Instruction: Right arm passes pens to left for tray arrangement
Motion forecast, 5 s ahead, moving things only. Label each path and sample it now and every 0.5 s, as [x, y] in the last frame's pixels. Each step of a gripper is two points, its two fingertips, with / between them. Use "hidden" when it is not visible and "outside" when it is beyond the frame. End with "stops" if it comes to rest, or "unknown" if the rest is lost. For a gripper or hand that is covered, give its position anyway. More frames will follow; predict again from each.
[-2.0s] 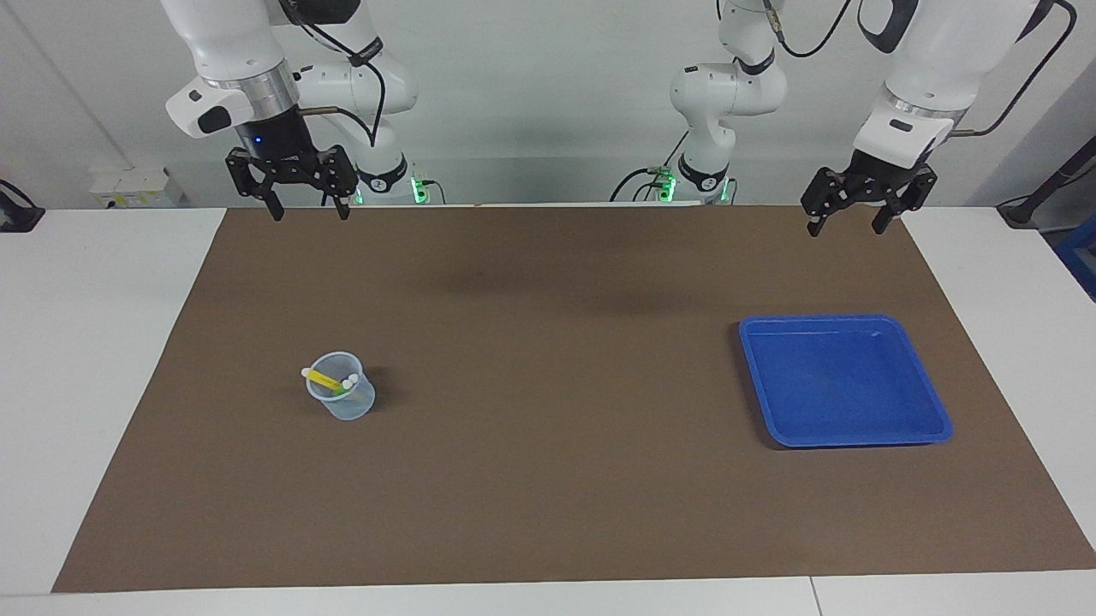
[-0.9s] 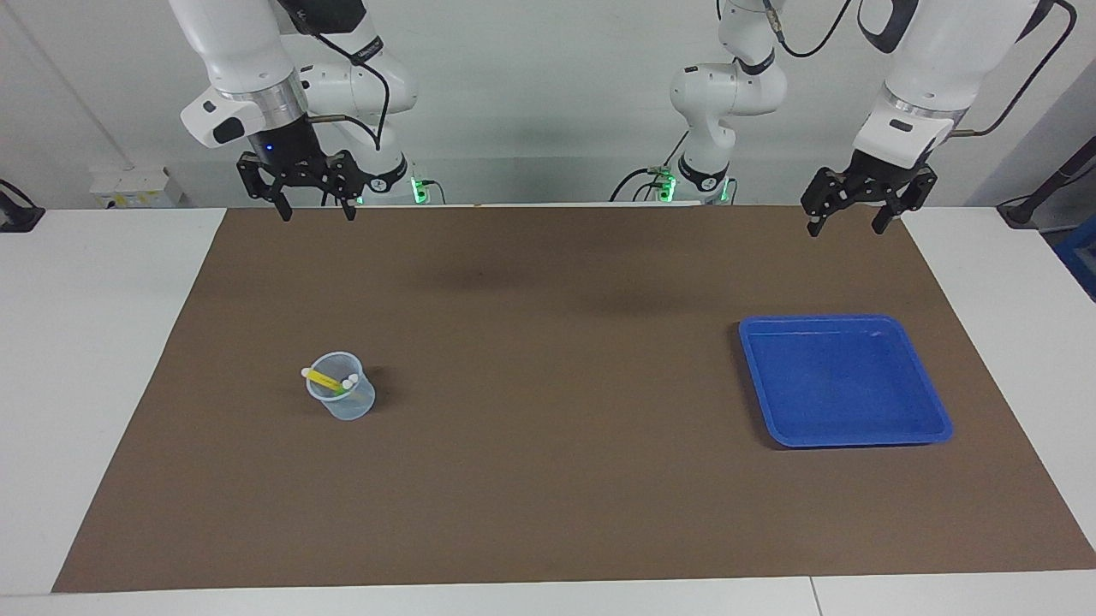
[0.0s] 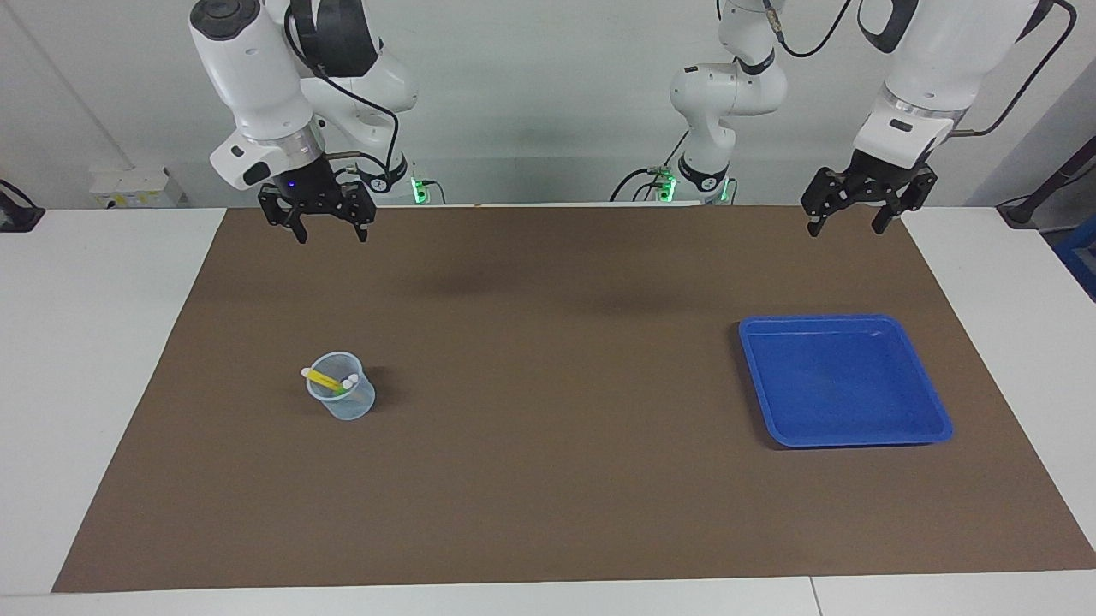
robot's right gripper: [306, 241]/[362, 239] [305, 270]/[360, 273] [290, 295]/[344, 300] [280, 339]/[326, 338] [276, 362]/[307, 361] [278, 372]/[306, 369] [291, 380]/[314, 378] [297, 381]/[317, 379] [299, 379]/[319, 378] [305, 378]/[322, 377] [309, 377]/[318, 377]

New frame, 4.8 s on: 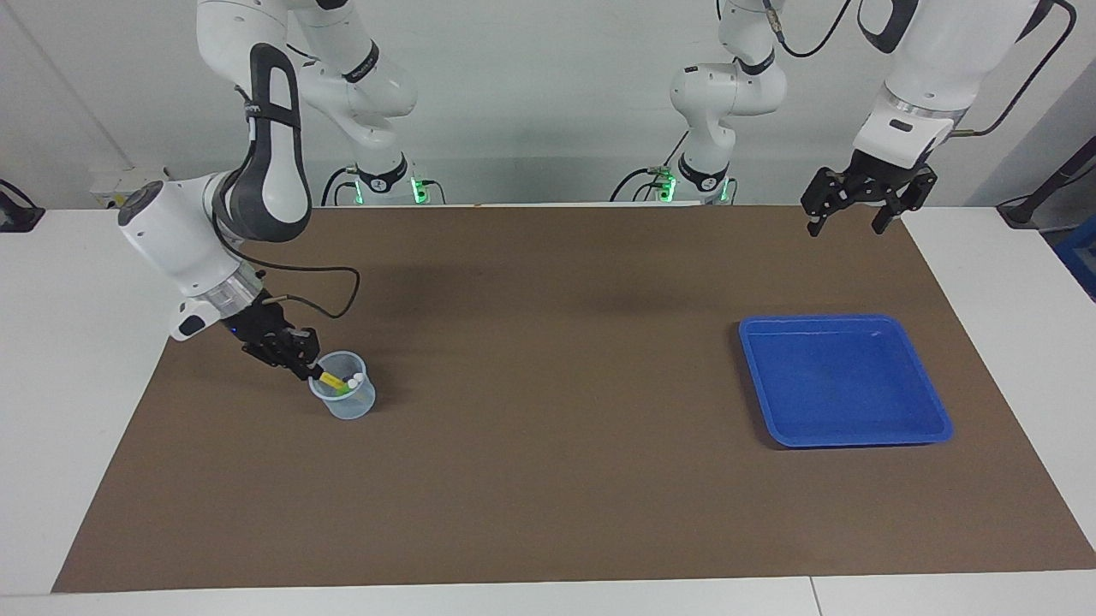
yellow pen: [334, 383] [332, 383] [324, 381] [314, 339] [364, 307] [436, 289] [498, 276] [557, 264] [613, 245] [647, 231] [663, 246]
robot's left gripper: [817, 232]/[876, 229] [817, 232]/[876, 229] [817, 232]/[876, 229] [817, 232]/[876, 229] [817, 232]/[876, 229] [817, 232]/[876, 229] [817, 232]/[876, 229] [817, 232]/[876, 229] [817, 232]/[876, 229] [826, 232]/[886, 229] [801, 251]/[832, 247]
robot's right gripper: [309, 378]/[320, 377] [311, 377]/[319, 377] [296, 376]/[305, 375] [274, 328]/[284, 326] [319, 289]/[330, 289] [414, 271]/[424, 271] [469, 258]/[480, 259] [523, 246]/[533, 245] [573, 229]/[582, 227] [608, 210]/[614, 208] [622, 224]/[627, 223]

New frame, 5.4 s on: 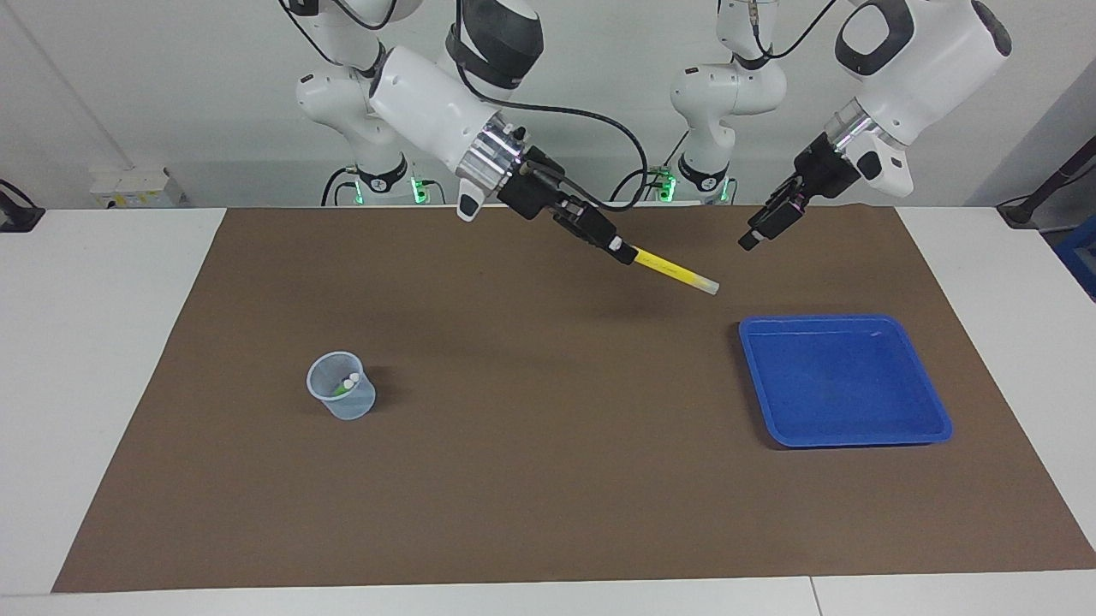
yellow pen: [673, 270] [688, 277] [706, 265] [695, 276] [680, 283] [678, 281] [683, 279] [681, 282] [679, 280] [699, 283] [718, 285]
robot's left gripper: [746, 246]/[752, 227] [753, 267]/[729, 235] [740, 276]/[711, 243] [733, 298]/[703, 270] [728, 297]/[709, 274] [702, 300]/[688, 282] [697, 298]/[683, 282] [686, 293]/[681, 287] [689, 290]/[685, 285] [719, 294]/[714, 288] [731, 299]/[728, 294]
robot's right gripper: [630, 258]/[635, 259] [649, 265]/[654, 266] [667, 254]/[672, 255] [660, 261]/[668, 260] [651, 268]/[660, 265] [650, 260]/[659, 257] [655, 255]/[665, 252] [654, 255]/[664, 252] [655, 254]/[665, 251] [652, 255]/[669, 250] [623, 259]/[670, 247]

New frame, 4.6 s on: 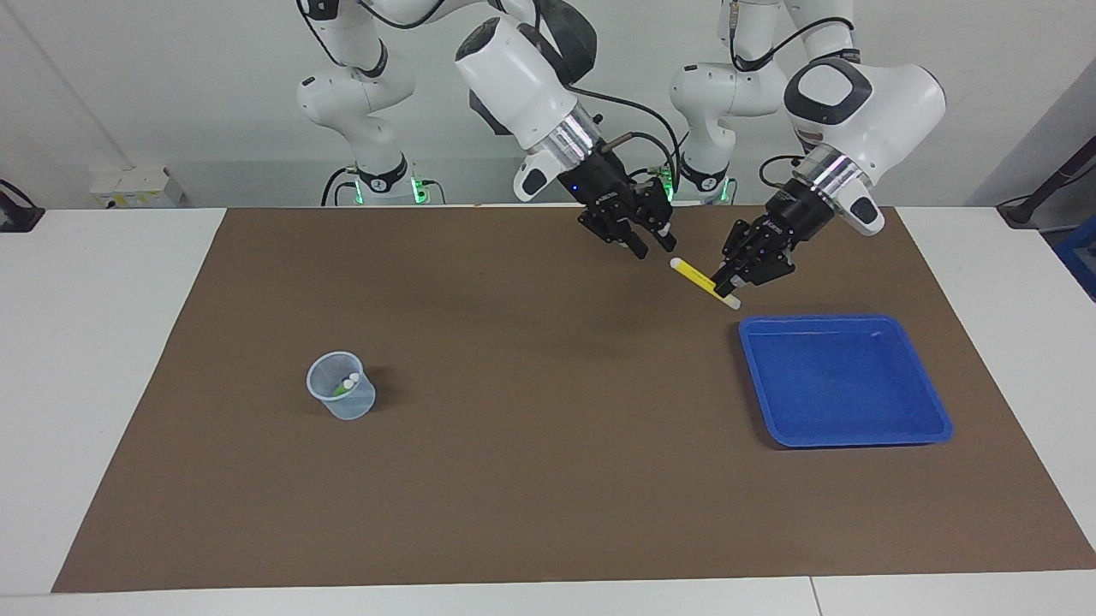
yellow pen: [706, 284] [722, 286] [772, 295] [816, 307] [833, 333] [847, 373] [861, 376] stops
robot's left gripper: [722, 295]/[717, 289] [734, 298]/[732, 294] [784, 299]/[788, 298] [828, 314]/[835, 314] [831, 338]/[840, 338] [852, 388]/[860, 387] [864, 385]/[872, 384] [873, 386]/[881, 385] [871, 390]/[880, 389] [866, 389]/[883, 388] [855, 387]/[900, 384]
robot's right gripper: [646, 255]/[673, 247] [602, 272]/[649, 263] [446, 330]/[495, 332] [380, 354]/[432, 364] [340, 363]/[394, 377] [316, 371]/[369, 386] [325, 376]/[372, 390] [335, 378]/[370, 388] [344, 381]/[362, 386] [346, 381]/[357, 384] [338, 366]/[349, 369]

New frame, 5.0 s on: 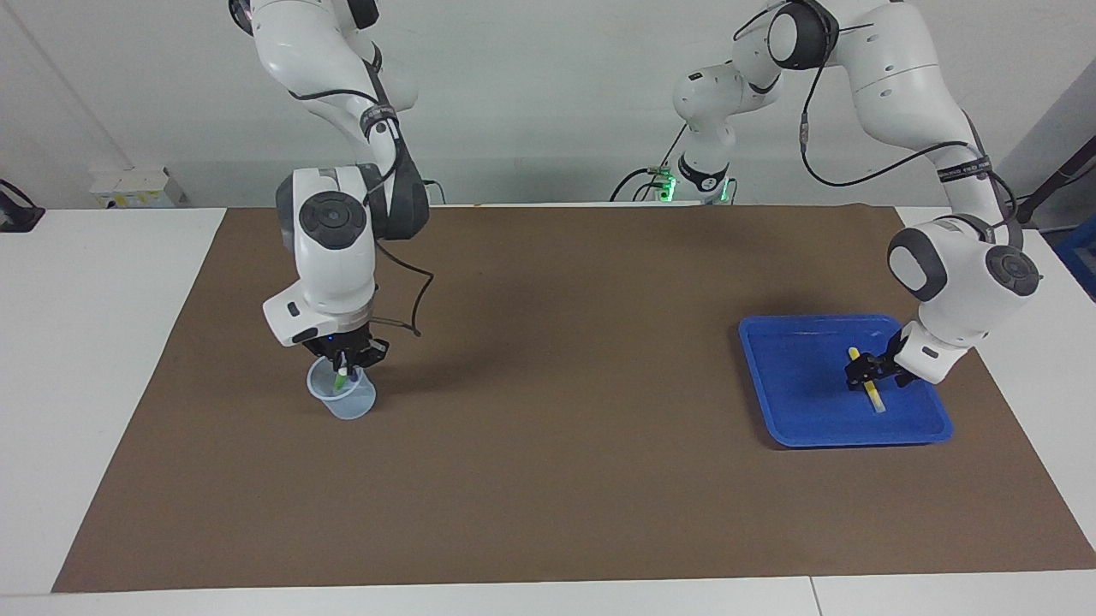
green pen: [339, 382] [327, 368] [338, 343] [368, 323] [435, 312] [511, 300] [569, 292] [600, 297] [624, 306] [631, 306] [639, 306]
robot's left gripper: [855, 387]/[900, 384] [847, 390]/[893, 388] [849, 391]/[895, 388] [822, 365]/[858, 351] [790, 350]/[813, 324] [762, 339]/[774, 305] [731, 330]/[733, 289] [718, 326]/[713, 282] [689, 326]/[679, 279] [648, 328]/[639, 282] [647, 333]/[638, 292]
robot's right gripper: [339, 367]/[350, 370] [326, 351]/[337, 354] [326, 325]/[338, 327] [350, 293]/[362, 294] [429, 283]/[440, 283] [487, 269]/[495, 270] [549, 255]/[555, 257] [579, 268]/[584, 270] [602, 278]/[607, 280] [617, 280]/[623, 283] [620, 279]/[626, 281]

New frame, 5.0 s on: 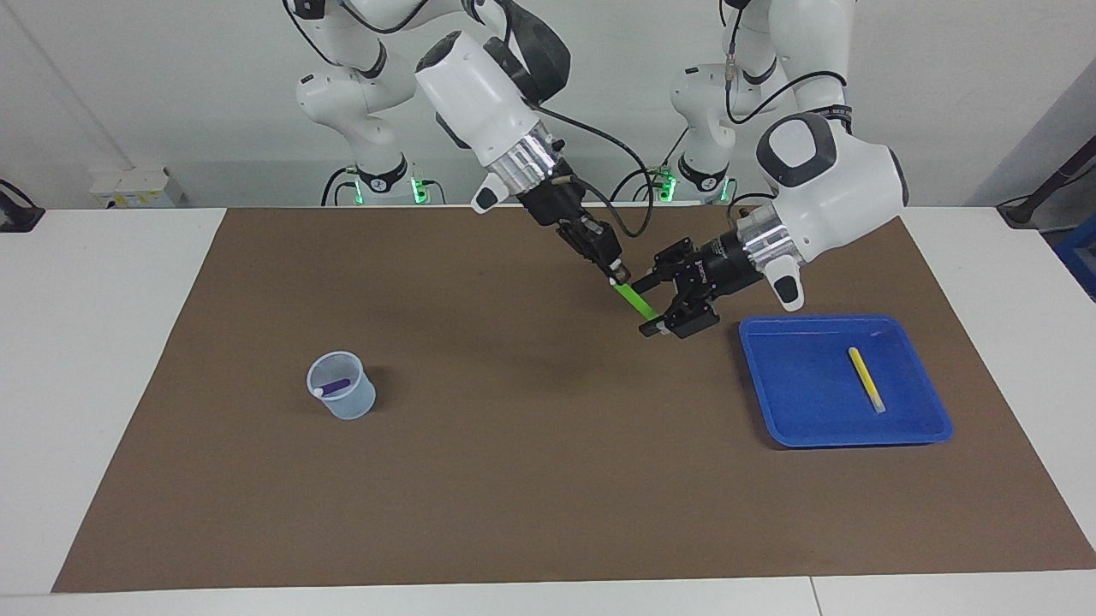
green pen: [639, 306] [639, 306] [641, 305] [654, 305] [672, 305] [718, 310] [773, 324] [831, 348] [847, 370] [845, 377] [835, 378]
robot's left gripper: [647, 333]/[638, 293] [641, 326]/[636, 305] [639, 320]/[638, 311] [650, 323]/[649, 315] [664, 318]/[667, 313] [713, 324]/[718, 321] [767, 335]/[775, 333] [826, 360]/[834, 359] [848, 385]/[857, 384] [841, 388]/[850, 387] [829, 388]/[838, 387]
robot's right gripper: [620, 279]/[626, 281] [620, 279]/[626, 281] [620, 279]/[626, 281] [611, 275]/[631, 282] [545, 303]/[572, 318] [431, 330]/[466, 342] [332, 351]/[375, 357] [306, 379]/[345, 383] [319, 391]/[342, 393] stops

